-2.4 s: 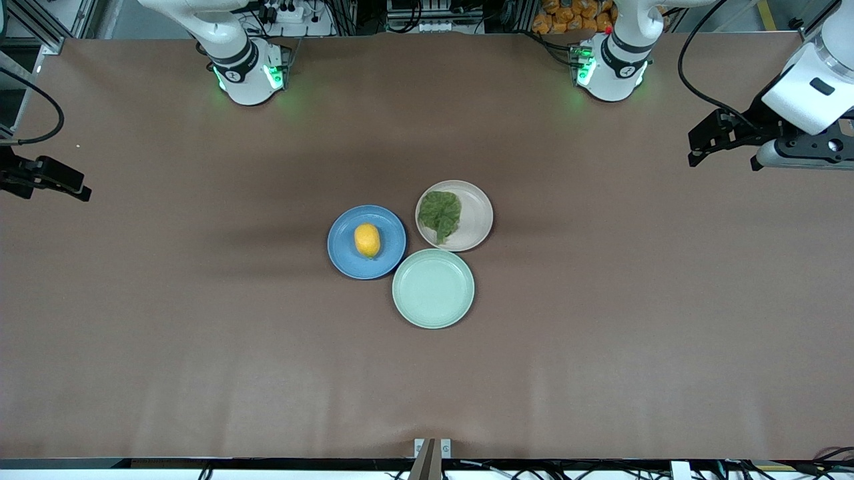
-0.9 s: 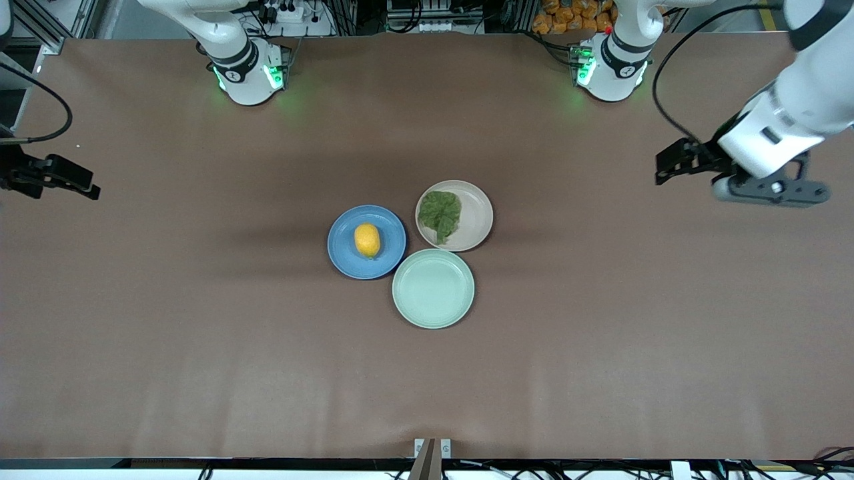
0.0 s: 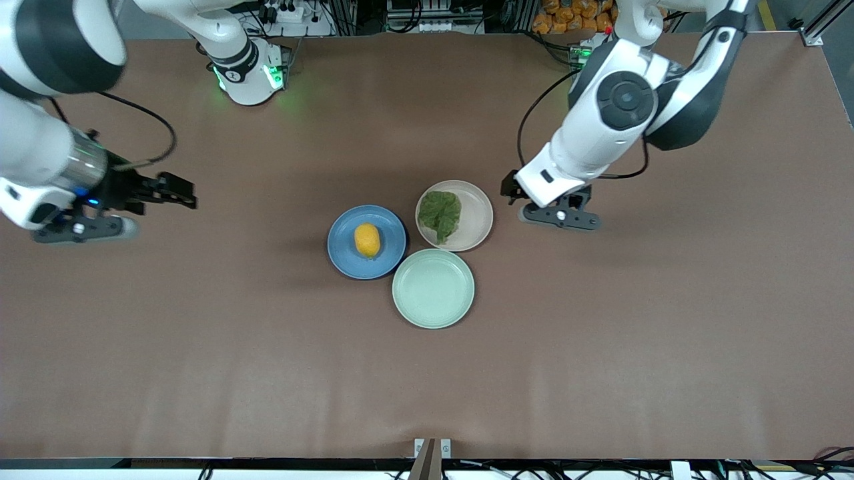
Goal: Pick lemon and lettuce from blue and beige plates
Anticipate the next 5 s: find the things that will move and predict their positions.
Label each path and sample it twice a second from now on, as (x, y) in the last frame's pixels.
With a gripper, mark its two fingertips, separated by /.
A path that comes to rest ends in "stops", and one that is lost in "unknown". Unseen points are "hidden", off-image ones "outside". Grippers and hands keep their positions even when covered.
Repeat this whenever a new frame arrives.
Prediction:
robot's left gripper: (512, 201)/(555, 208) (485, 203)/(525, 210) (474, 204)/(514, 210) (465, 200)/(504, 206) (447, 205)/(484, 211) (434, 204)/(469, 210) (430, 210)/(464, 218) (430, 211)/(462, 219) (429, 209)/(461, 217) (431, 212)/(452, 217) (438, 217)/(439, 217)
robot's right gripper: (147, 210)/(195, 204) (208, 226)/(254, 221) (257, 235)/(302, 229) (277, 239)/(320, 232) (304, 244)/(345, 239) (324, 242)/(362, 237) (339, 236)/(375, 231) (345, 231)/(380, 227) (353, 235)/(387, 231) stops

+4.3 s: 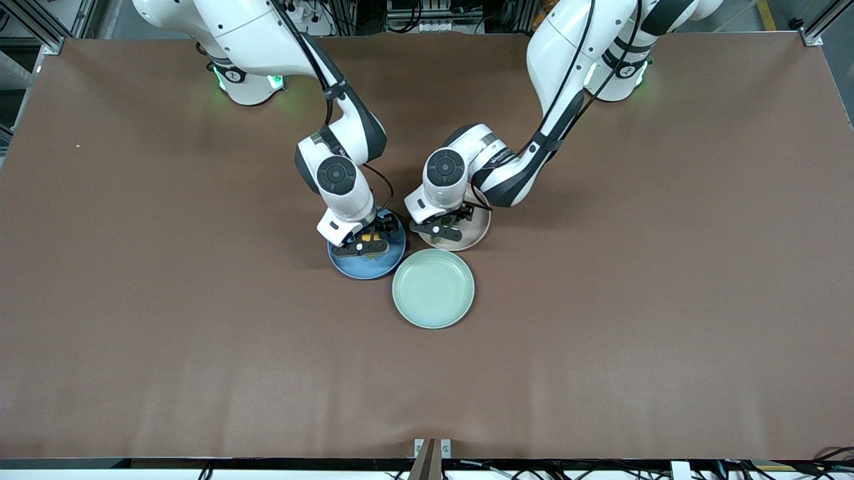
yellow lemon: (367, 240) (367, 240) (368, 240) (369, 240) (355, 245) (327, 255) (296, 266) (258, 276) (224, 282) (201, 284) (204, 279)
green lettuce leaf: hidden hidden hidden hidden (536, 265) (573, 276) (602, 286) (587, 281) stops
robot's left gripper: (429, 209)/(457, 216) (437, 216)/(441, 217) (441, 218)/(442, 219) (467, 234)/(469, 234) (514, 262)/(516, 262) (573, 279)/(574, 279) (596, 283)/(598, 284) (582, 279)/(608, 286) (586, 259)/(624, 269) (606, 234)/(650, 243) (622, 225)/(670, 231)
robot's right gripper: (353, 237)/(387, 233) (356, 239)/(390, 235) (358, 239)/(389, 236) (361, 237)/(382, 235) (345, 236)/(367, 235) (325, 244)/(347, 244) (292, 255)/(314, 256) (254, 263)/(277, 263) (220, 270)/(243, 268) (198, 277)/(220, 273) (196, 273)/(217, 270)

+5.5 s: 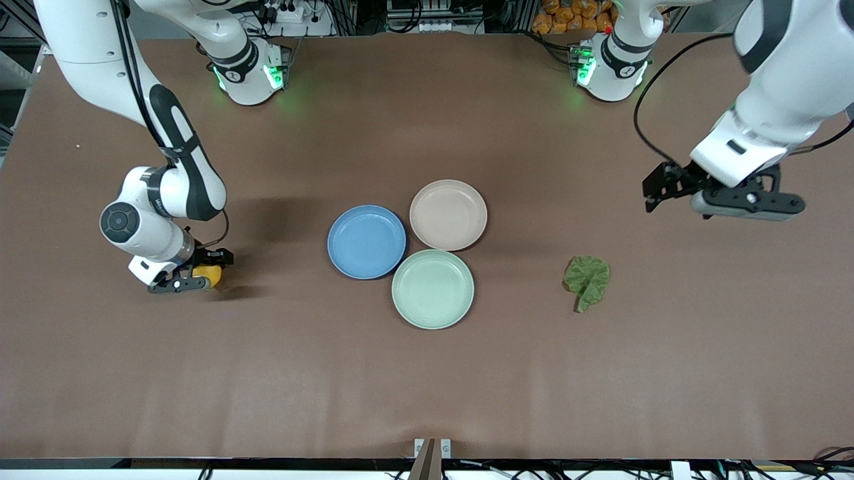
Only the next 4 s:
robot's left gripper: (649, 210)/(701, 215) (684, 171)/(741, 175) (692, 164)/(750, 168) (690, 162)/(748, 166) (692, 158)/(751, 162) stops
robot's right gripper: (202, 268)/(223, 265) (200, 270)/(227, 268) (195, 270)/(229, 268) (176, 273)/(211, 273) (155, 263)/(192, 263) (126, 240)/(168, 240) (93, 211)/(141, 210) (70, 187)/(123, 184) (51, 191)/(107, 189)

